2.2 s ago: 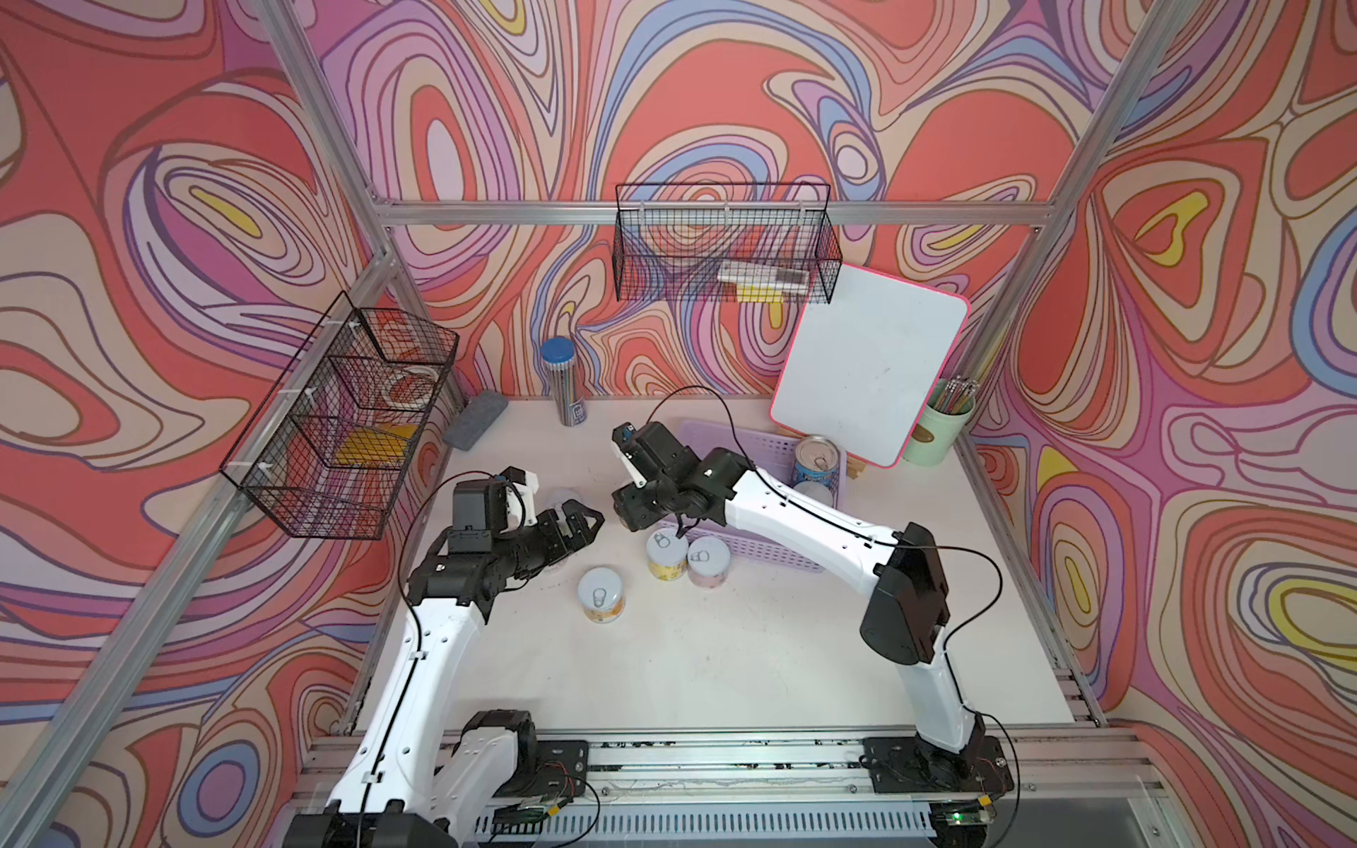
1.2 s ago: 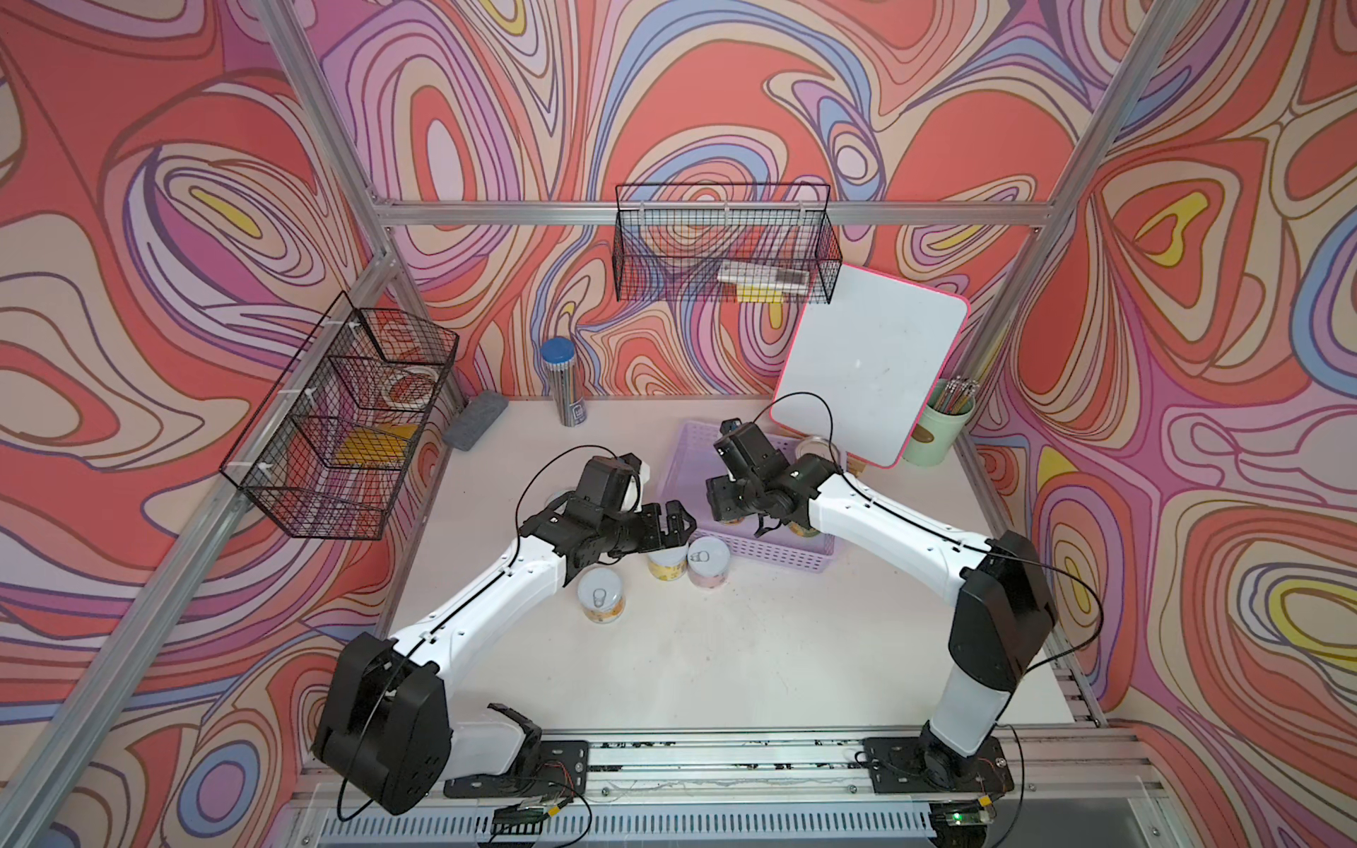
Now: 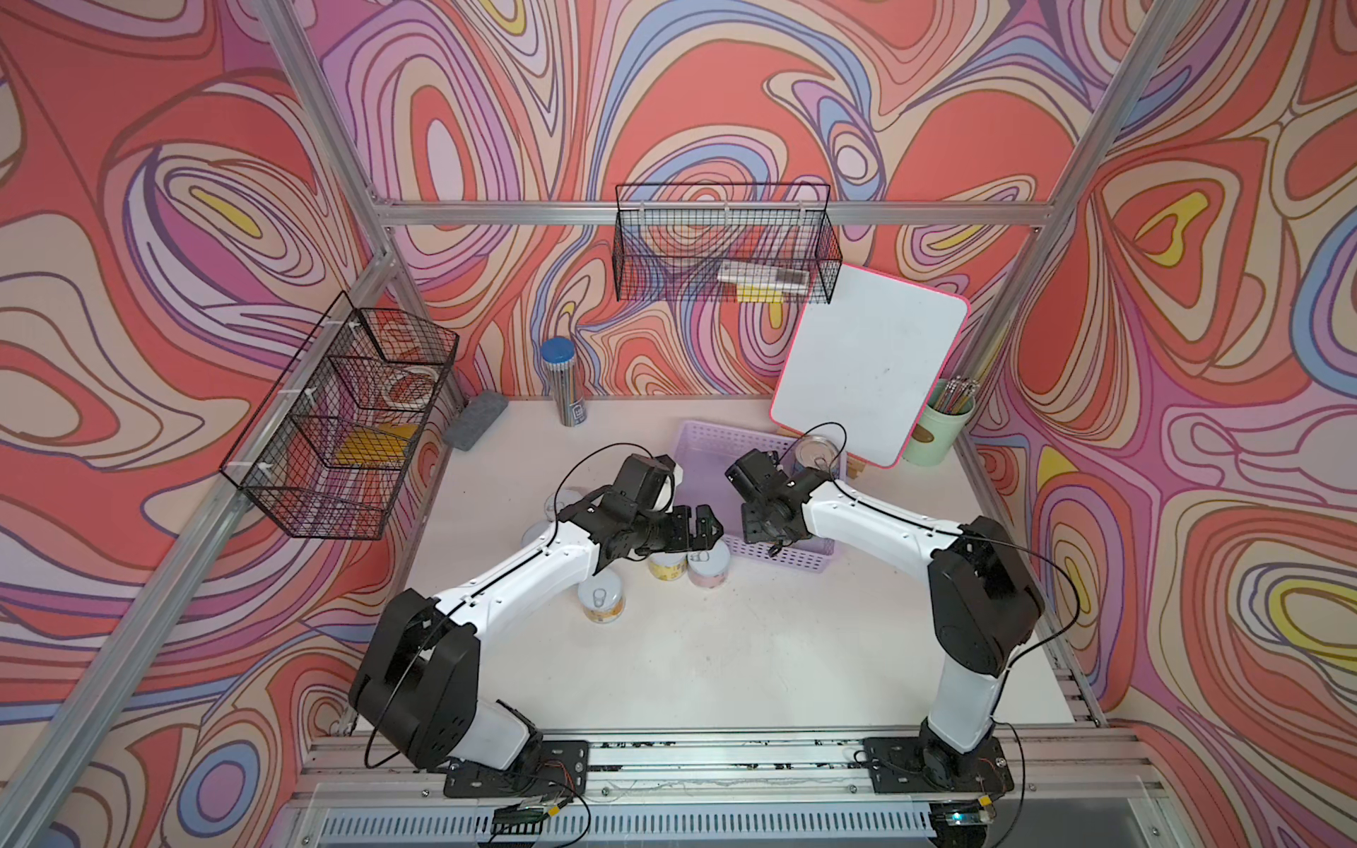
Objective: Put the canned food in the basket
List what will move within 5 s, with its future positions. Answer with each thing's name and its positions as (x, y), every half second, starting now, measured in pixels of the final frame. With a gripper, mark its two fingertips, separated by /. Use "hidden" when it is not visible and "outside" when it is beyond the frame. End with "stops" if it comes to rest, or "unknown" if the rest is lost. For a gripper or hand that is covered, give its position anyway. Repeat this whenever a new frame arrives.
yellow-label can: (666, 553) (666, 553) (666, 553) (666, 553) (666, 553) (666, 553) (666, 553) (666, 554) (665, 559) (664, 574) (664, 581)
robot's left gripper: (676, 538)/(722, 532) (685, 540)/(731, 536) (693, 538)/(739, 537) (709, 544)/(756, 546) (709, 544)/(755, 546) (709, 542)/(755, 545) (696, 507)/(741, 513) (682, 512)/(728, 523) (676, 525)/(722, 536) (677, 544)/(724, 554) (661, 534)/(712, 545)
robot's right gripper: (756, 526)/(792, 524) (781, 529)/(818, 532) (789, 533)/(826, 537) (790, 532)/(827, 538) (789, 530)/(832, 536) (794, 517)/(839, 524) (815, 503)/(854, 516) (814, 505)/(850, 520) (813, 505)/(849, 520) (811, 505)/(847, 520) (785, 501)/(824, 510)

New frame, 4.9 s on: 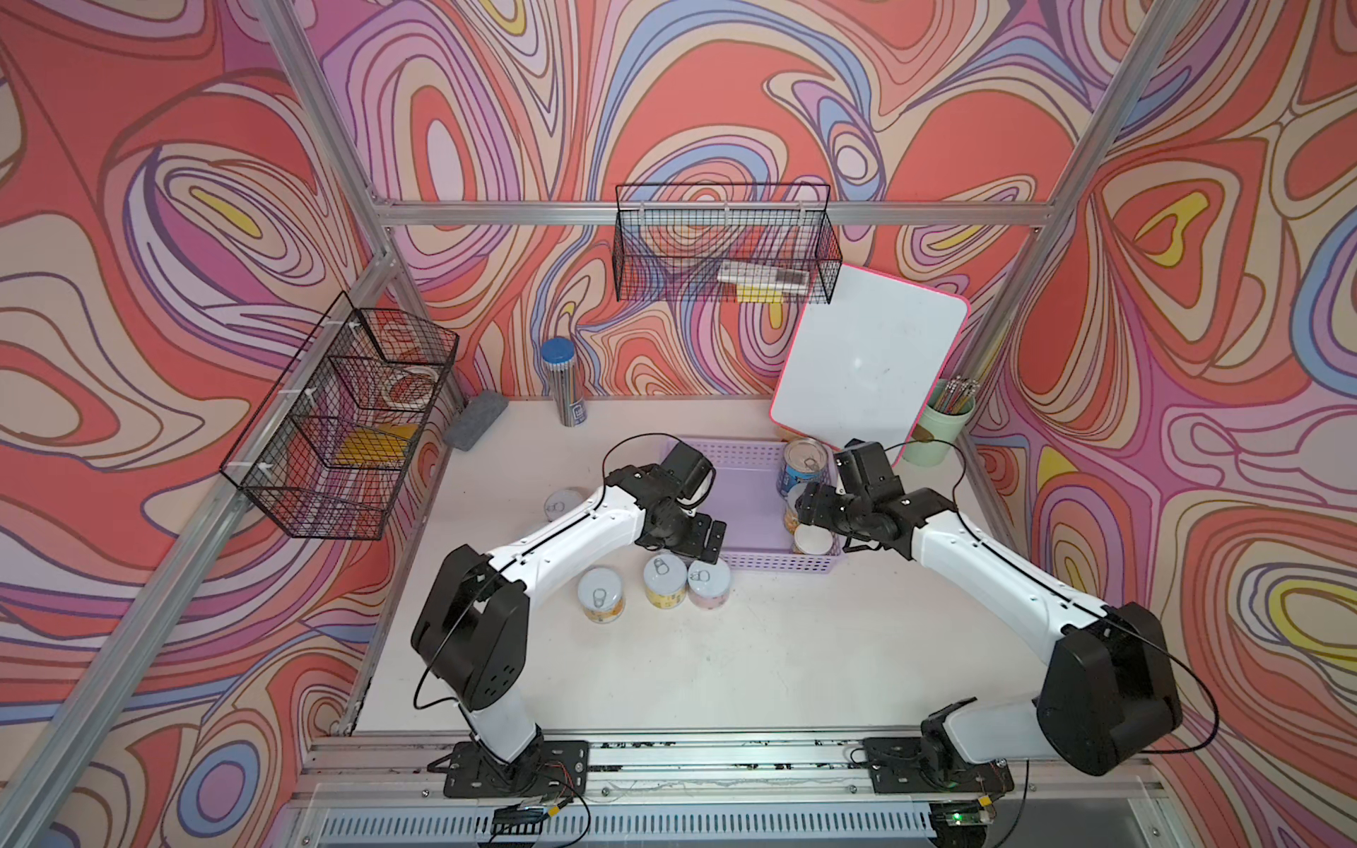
orange-label can: (602, 594) (602, 594) (602, 594) (602, 594) (602, 594) (602, 594) (602, 593) (601, 592) (600, 592) (612, 569) (641, 539)
robot's left gripper: (667, 540)/(717, 551) (593, 563)/(651, 570) (562, 590)/(622, 589) (572, 599)/(629, 592) (575, 597)/(628, 589) (575, 605)/(624, 595) (575, 604)/(623, 593) (577, 600)/(624, 590) (578, 598)/(621, 589) (582, 562)/(627, 558) (615, 534)/(659, 535)
robot's right gripper: (798, 504)/(837, 516) (735, 514)/(775, 514) (691, 523)/(728, 518) (673, 550)/(704, 539) (672, 553)/(704, 541) (672, 554)/(703, 541) (671, 555)/(702, 543) (670, 557)/(701, 545) (670, 558)/(701, 546) (679, 537)/(715, 522) (690, 539)/(726, 522)

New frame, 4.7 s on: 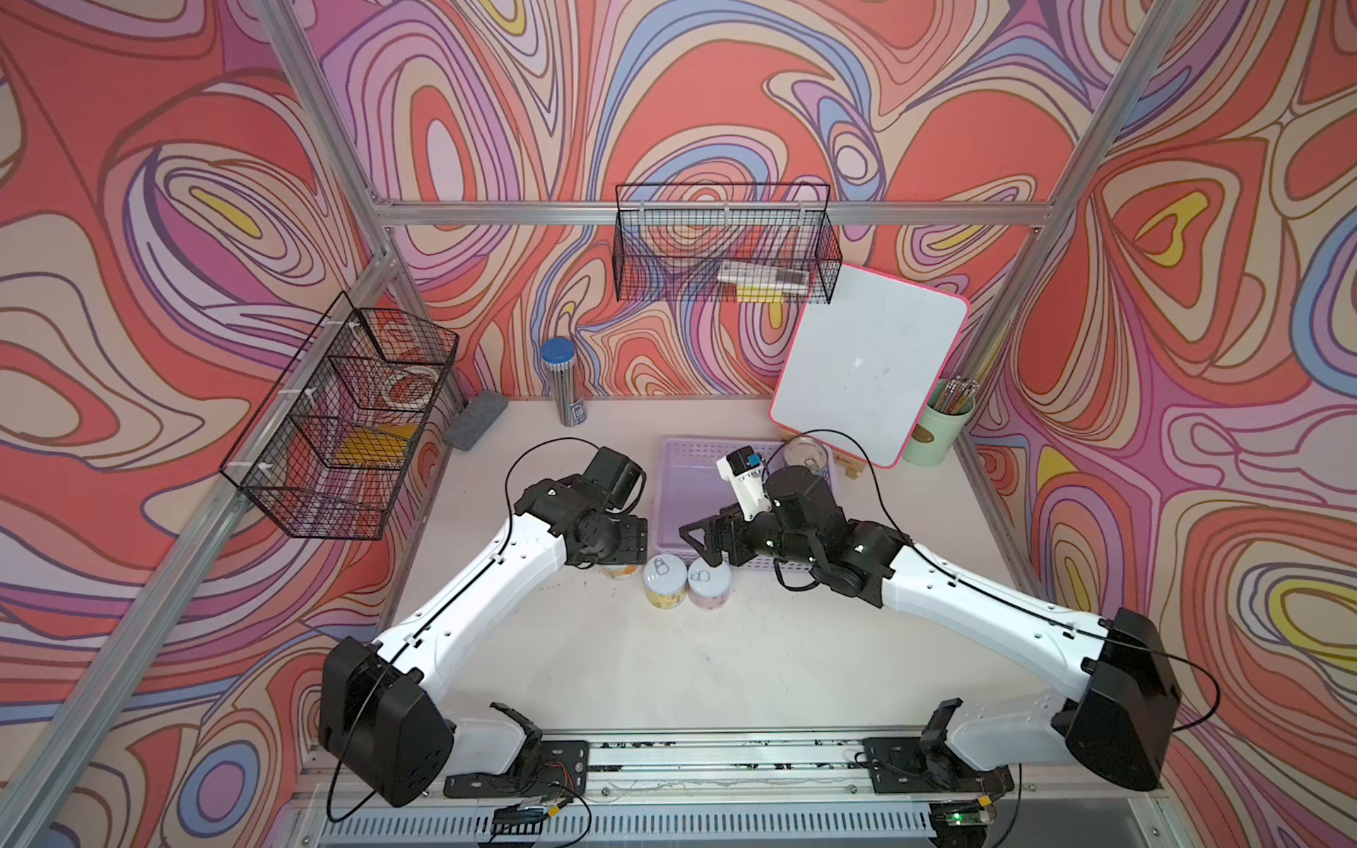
orange-label can: (619, 553) (655, 530) (703, 506) (734, 489) (750, 480) stops
robot's left gripper: (594, 550)/(639, 549) (633, 524)/(677, 528) (686, 502)/(727, 508) (716, 483)/(755, 489) (731, 472)/(768, 478) (737, 467)/(774, 472) (742, 471)/(777, 473) (741, 470)/(778, 472) (741, 467)/(782, 469) (729, 477)/(772, 479) (684, 491)/(731, 493)
robot's right gripper: (683, 532)/(720, 515) (697, 538)/(735, 520) (750, 513)/(791, 505) (774, 497)/(823, 497) (786, 494)/(838, 495) (796, 495)/(846, 497) (797, 497)/(847, 499) (797, 503)/(847, 506) (797, 503)/(847, 506) (781, 509)/(829, 512) (745, 508)/(790, 506)

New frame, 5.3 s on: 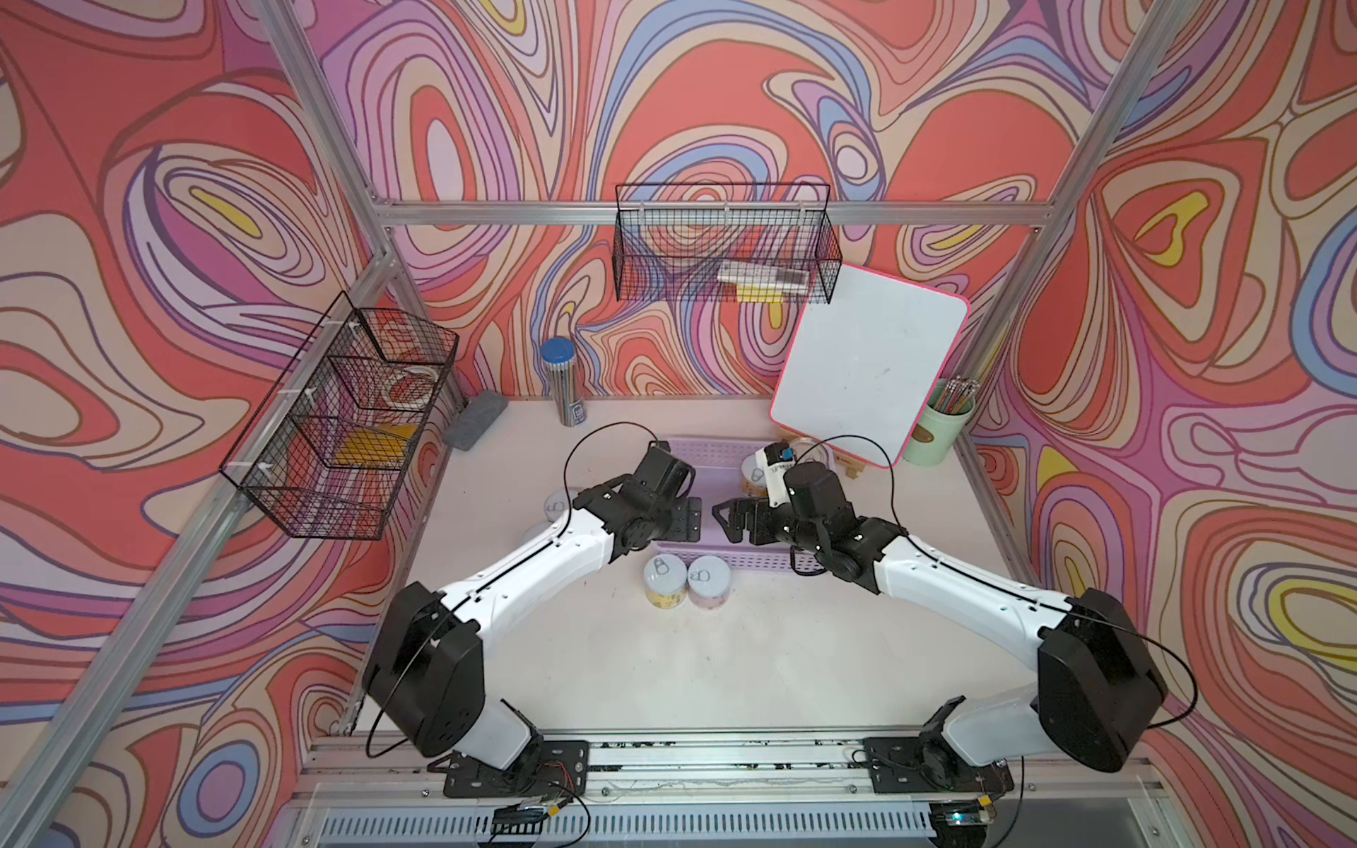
robot's left gripper: (645, 515)/(694, 517) (618, 552)/(668, 553) (623, 570)/(677, 565) (632, 567)/(685, 559) (637, 569)/(688, 560) (637, 574)/(684, 566) (627, 583)/(672, 575) (625, 585)/(673, 577) (627, 589)/(672, 581) (629, 589)/(671, 582) (614, 579)/(658, 572)
robot's right gripper: (715, 511)/(759, 505) (687, 539)/(734, 529) (705, 551)/(752, 544) (722, 544)/(764, 534) (731, 547)/(773, 535) (733, 545)/(775, 533) (729, 550)/(770, 537) (728, 550)/(768, 537) (728, 550)/(768, 537) (727, 551)/(768, 538) (713, 554)/(752, 535)

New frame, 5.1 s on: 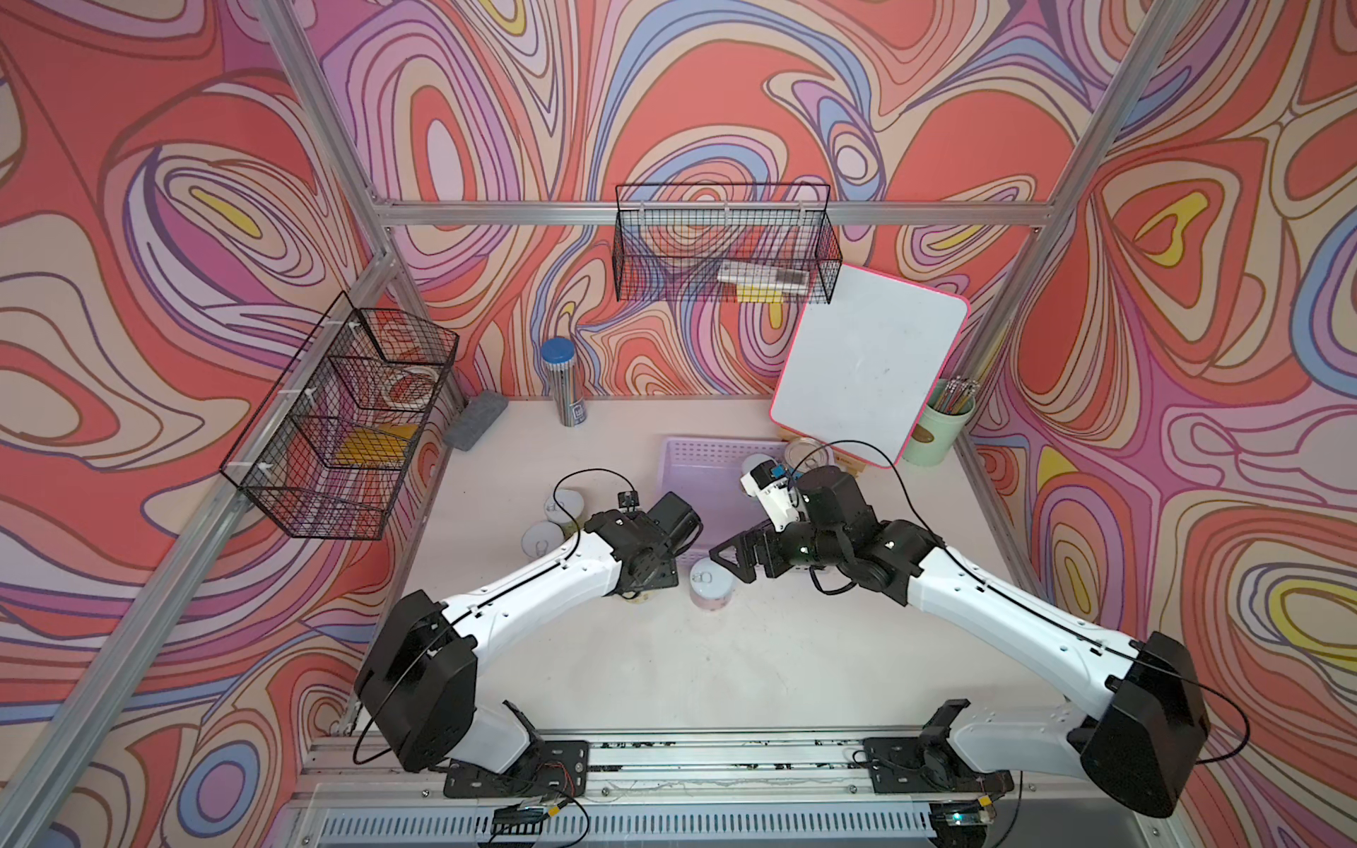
yellow-label can: (638, 577) (664, 558) (680, 548) (692, 542) (719, 526) (744, 508) (754, 506) stops
robot's left gripper: (615, 576)/(658, 569) (641, 552)/(685, 554) (657, 541)/(701, 547) (675, 528)/(718, 535) (705, 506)/(746, 517) (726, 494)/(765, 504) (733, 497)/(771, 506) (740, 497)/(777, 504) (746, 496)/(783, 501) stops
robot's right gripper: (713, 554)/(751, 534) (713, 552)/(751, 532) (720, 545)/(760, 527) (744, 526)/(787, 514) (772, 517)/(816, 514) (787, 512)/(831, 514) (796, 505)/(841, 512) (800, 509)/(842, 520) stops

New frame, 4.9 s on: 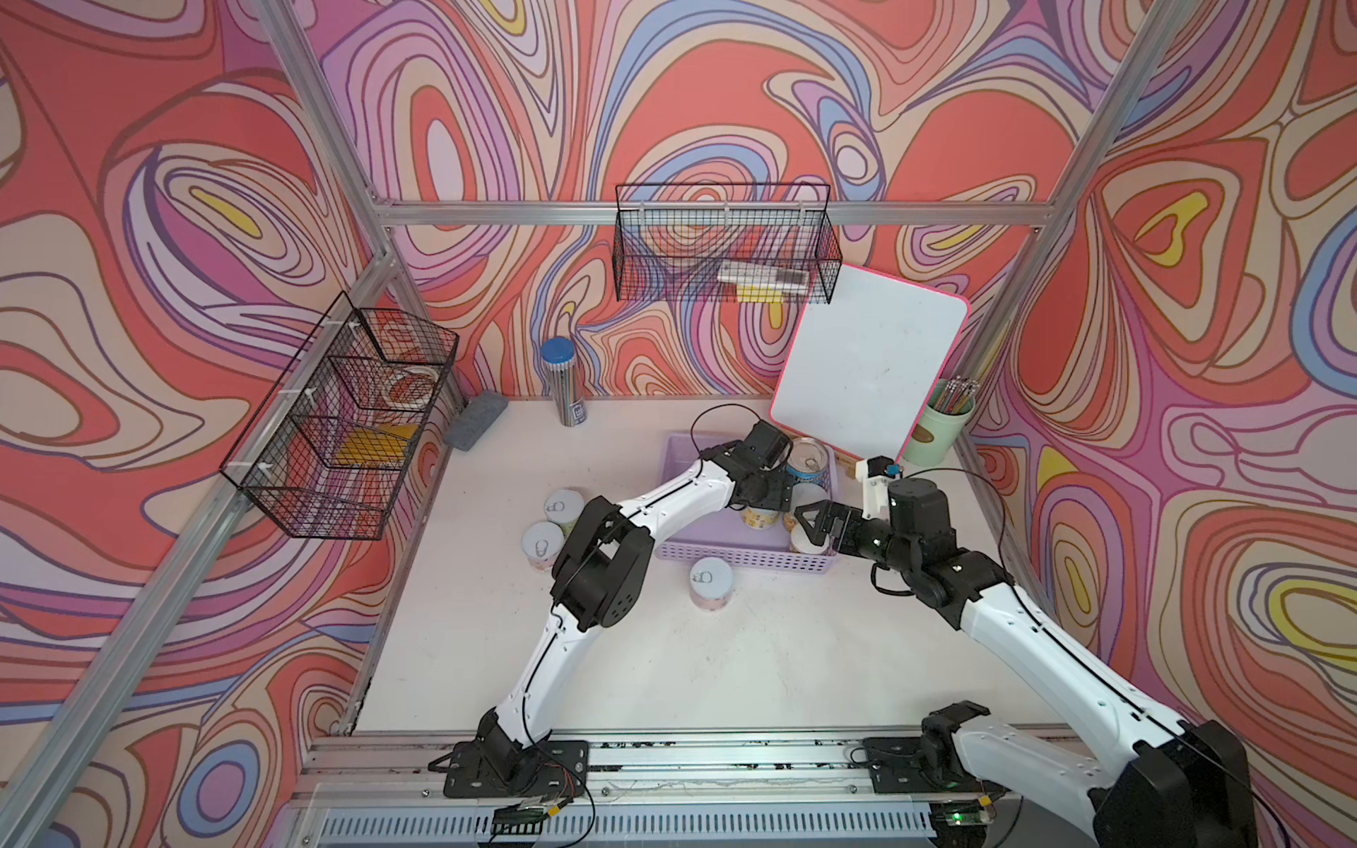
robot's left gripper: (747, 493)/(788, 498) (749, 493)/(789, 497) (745, 496)/(786, 500) (730, 492)/(774, 495) (674, 515)/(720, 515) (624, 540)/(670, 537) (615, 569)/(657, 560) stops
robot's right gripper: (799, 512)/(840, 522) (797, 514)/(838, 524) (795, 515)/(836, 525) (787, 515)/(827, 524) (741, 528)/(783, 529) (697, 551)/(742, 545) (688, 557)/(739, 552) (686, 568)/(739, 560) (687, 576)/(740, 566) stops

